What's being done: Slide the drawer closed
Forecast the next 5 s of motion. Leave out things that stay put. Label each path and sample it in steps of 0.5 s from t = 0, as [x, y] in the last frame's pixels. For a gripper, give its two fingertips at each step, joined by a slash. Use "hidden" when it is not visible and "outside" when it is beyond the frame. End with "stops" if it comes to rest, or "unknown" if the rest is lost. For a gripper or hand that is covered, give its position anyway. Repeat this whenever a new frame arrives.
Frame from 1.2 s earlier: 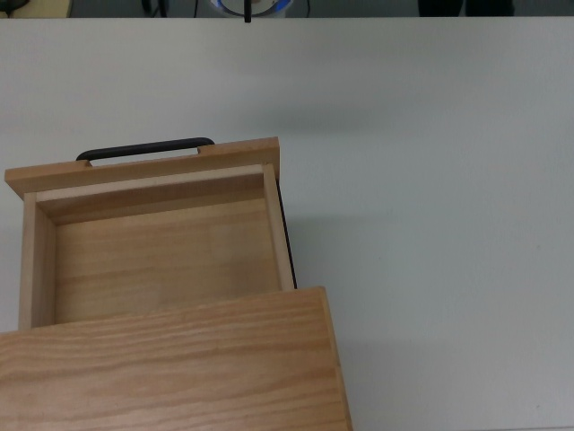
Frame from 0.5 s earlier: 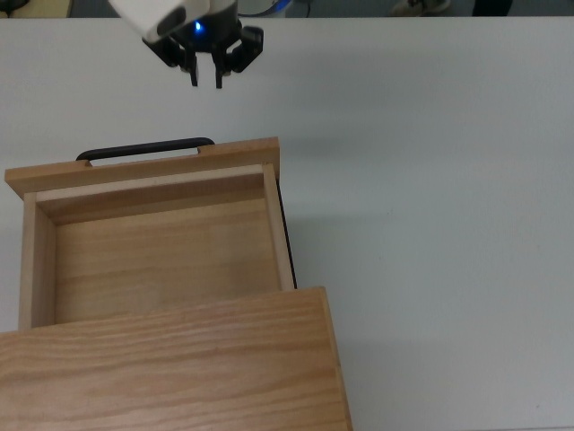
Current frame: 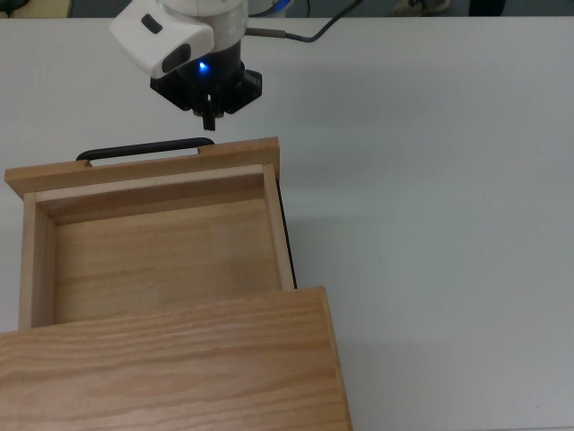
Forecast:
wooden drawer with black handle: [156, 244] [155, 260] [161, 360] [164, 400] stops
gripper: [210, 124]/[211, 124] [224, 174]/[224, 174] [235, 266]/[236, 266] [241, 304]/[242, 304] [234, 280]/[235, 280] [229, 152]/[230, 152] [208, 51]/[231, 52] [176, 17]/[239, 22] [168, 13]/[245, 18] [167, 12]/[243, 19] [162, 11]/[239, 18]

